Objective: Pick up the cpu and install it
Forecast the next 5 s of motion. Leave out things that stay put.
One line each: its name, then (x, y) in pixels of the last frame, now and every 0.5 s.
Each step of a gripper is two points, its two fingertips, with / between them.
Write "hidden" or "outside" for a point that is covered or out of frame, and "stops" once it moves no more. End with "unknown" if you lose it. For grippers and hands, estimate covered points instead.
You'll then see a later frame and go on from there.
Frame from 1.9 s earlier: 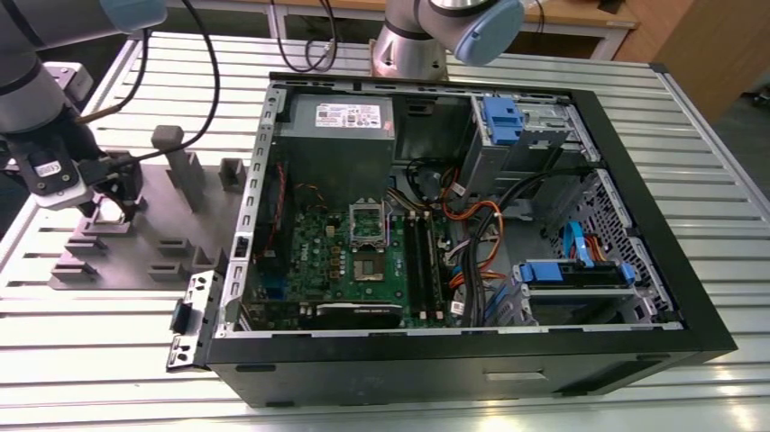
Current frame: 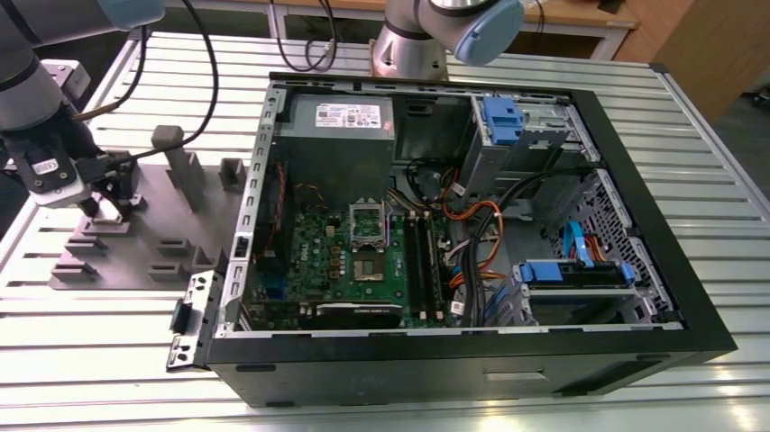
silver square CPU: (107, 211) (105, 208) (102, 205) (101, 204) (101, 204) (101, 204) (100, 203) (99, 201) (97, 199) stops
gripper: (134, 219)/(105, 219) (132, 216)/(103, 216) (130, 214)/(101, 214) (129, 213)/(100, 213) (129, 212)/(99, 213) (128, 212)/(99, 212) (128, 211)/(98, 212) (127, 211)/(98, 211) (125, 208)/(95, 208) stops

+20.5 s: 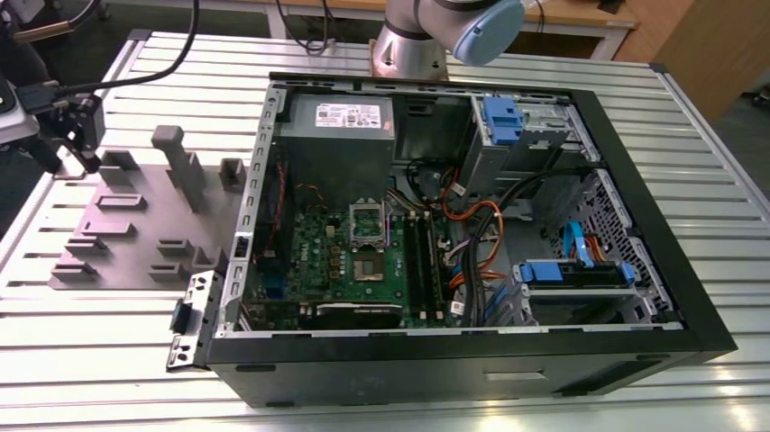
silver square CPU: (70, 164) (69, 163) (65, 160) (61, 156) (58, 153) (58, 152) (58, 152) (57, 151) (56, 149) stops
gripper: (100, 177)/(67, 177) (100, 176)/(67, 176) (98, 174)/(65, 174) (92, 166)/(57, 166) (90, 164)/(56, 164) (90, 164)/(55, 164) (90, 164)/(55, 164) (89, 163)/(54, 163) (87, 160)/(52, 160) stops

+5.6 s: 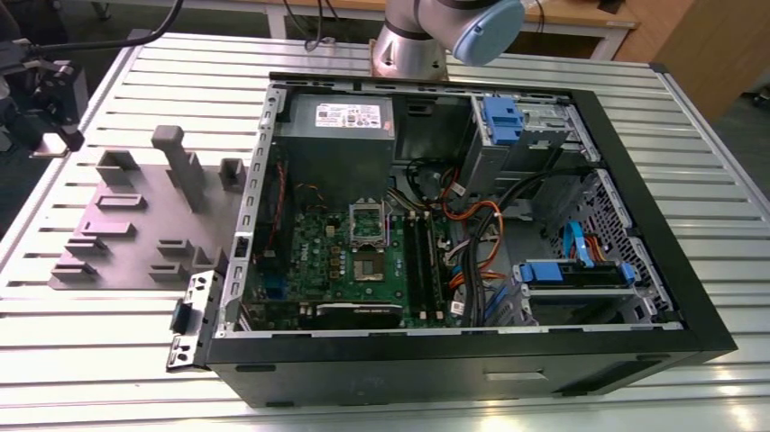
silver square CPU: (51, 144) (50, 144) (50, 142) (48, 140) (47, 139) (45, 137) (43, 135) stops
gripper: (83, 155)/(48, 155) (83, 154)/(47, 154) (82, 153)/(46, 153) (80, 152)/(44, 151) (80, 151)/(43, 151) (79, 149)/(42, 149) (77, 147)/(41, 147) (76, 146)/(40, 146) stops

